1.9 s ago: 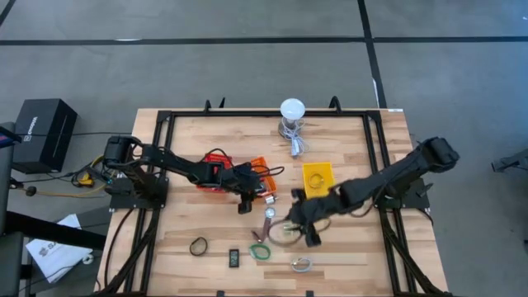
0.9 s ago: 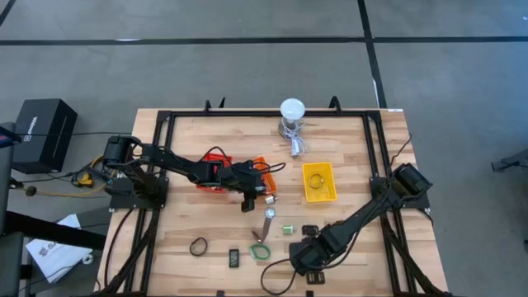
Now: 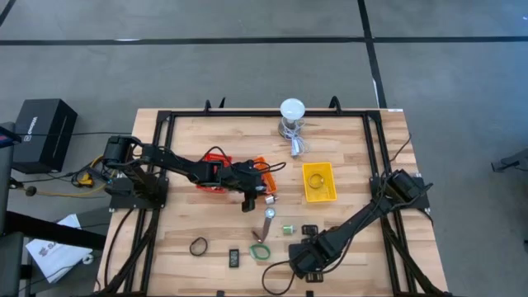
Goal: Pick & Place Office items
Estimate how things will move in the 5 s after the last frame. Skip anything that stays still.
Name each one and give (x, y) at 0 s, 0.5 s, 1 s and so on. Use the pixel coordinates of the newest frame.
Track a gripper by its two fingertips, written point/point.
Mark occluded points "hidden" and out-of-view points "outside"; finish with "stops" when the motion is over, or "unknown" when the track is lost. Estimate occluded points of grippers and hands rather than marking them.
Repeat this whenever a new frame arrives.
orange plastic basket: (257, 177) (257, 177) (257, 177) (257, 177) (257, 177) (257, 177) (257, 177) (257, 177) (258, 176) (260, 173) (260, 164)
robot's left gripper: (267, 187)/(267, 194) (267, 187)/(267, 194) (268, 187)/(268, 194) (269, 188)/(269, 196) (270, 188)/(270, 195) (270, 193)/(269, 200) (271, 194)/(270, 201) (273, 193)/(272, 201) (272, 211)/(272, 219) (268, 208)/(269, 215) (263, 187)/(265, 193)
robot's right gripper: (307, 260)/(306, 253) (307, 257)/(307, 256) (319, 232)/(319, 232) (318, 198)/(318, 198) (316, 181)/(316, 180) (318, 183)/(319, 181) (317, 183)/(319, 178) (305, 183)/(306, 176) (306, 190)/(307, 183) (302, 192)/(302, 186) (303, 196)/(303, 189)

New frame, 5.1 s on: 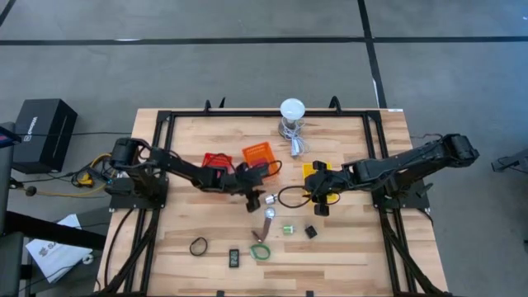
silver thread spool: (271, 199) (271, 199) (271, 199) (271, 199) (270, 199) (266, 198) (247, 187) (229, 177) (214, 168) hidden hidden
robot's left gripper: (263, 184)/(265, 191) (266, 191)/(268, 201) (269, 191)/(272, 203) (268, 193)/(271, 204) (268, 196)/(270, 204) (269, 197)/(271, 203) (260, 189)/(262, 195) (226, 166)/(230, 172) (210, 167)/(215, 172) (214, 166)/(219, 171) (230, 166)/(234, 172)

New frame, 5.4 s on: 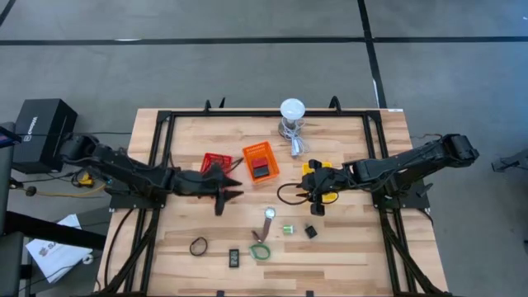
robot's left gripper: (242, 185)/(243, 192) (262, 213)/(263, 222) (249, 253)/(253, 261) (226, 260)/(236, 267) (229, 257)/(240, 262) (226, 256)/(238, 260) (227, 249)/(236, 253) (227, 247)/(235, 253) (225, 247)/(234, 254) (222, 248)/(228, 253) (217, 244)/(224, 250)
robot's right gripper: (297, 195)/(296, 188) (296, 195)/(296, 188) (299, 195)/(299, 189) (296, 190)/(296, 183) (294, 176)/(294, 169) (294, 173)/(294, 167) (294, 174)/(294, 167) (294, 179)/(294, 172) stops

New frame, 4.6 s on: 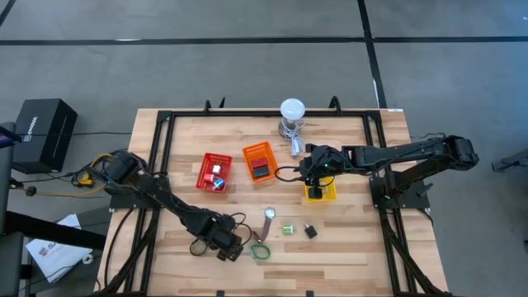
robot's left gripper: (220, 247)/(227, 252) (218, 244)/(225, 250) (219, 250)/(228, 255) (223, 252)/(232, 257) (221, 252)/(230, 258) (220, 251)/(227, 256) (229, 239)/(235, 243) (247, 197)/(251, 202) (255, 159)/(259, 164) (253, 155)/(259, 163) (255, 153)/(261, 162)
robot's right gripper: (294, 179)/(294, 172) (294, 179)/(294, 172) (294, 179)/(294, 172) (294, 179)/(294, 172) (294, 179)/(294, 172) (294, 179)/(294, 172) (294, 180)/(294, 173) (294, 185)/(294, 179) (296, 193)/(295, 186) (297, 196)/(295, 189) (298, 204)/(297, 197)

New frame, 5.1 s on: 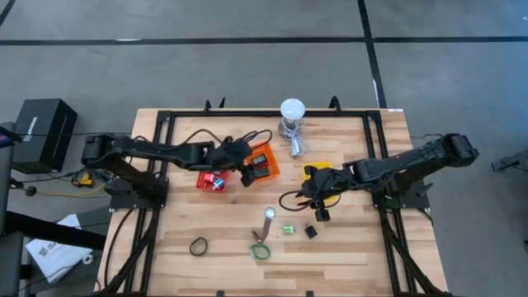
robot's left gripper: (252, 155)/(258, 165) (242, 170)/(246, 181) stops
robot's right gripper: (297, 205)/(296, 198) (279, 215)/(278, 208) (267, 233)/(264, 224) (267, 243)/(260, 232) (265, 236)/(262, 232) (266, 222)/(266, 222) (287, 182)/(287, 182) (309, 174)/(309, 174) (313, 174)/(313, 172) (310, 179)/(310, 173) (311, 188)/(311, 182)

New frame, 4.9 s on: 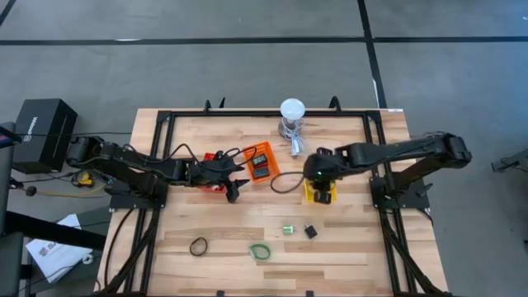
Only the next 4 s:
green thread spool: (288, 229) (288, 229) (288, 229) (288, 229) (288, 229) (288, 229) (288, 229) (283, 225) (273, 215)
robot's left gripper: (245, 169)/(249, 180) (245, 169)/(249, 180) (245, 169)/(250, 179) (246, 169)/(250, 179) (246, 168)/(251, 179) (246, 168)/(251, 179) (247, 168)/(251, 178) (248, 172)/(252, 183) (248, 205)/(246, 216)
robot's right gripper: (310, 184)/(310, 178) (307, 218)/(306, 211) (311, 211)/(309, 204) (300, 202)/(300, 195) (288, 230)/(286, 215) (287, 236)/(285, 222) (288, 236)/(286, 223) (285, 229)/(285, 222) (270, 219)/(270, 213)

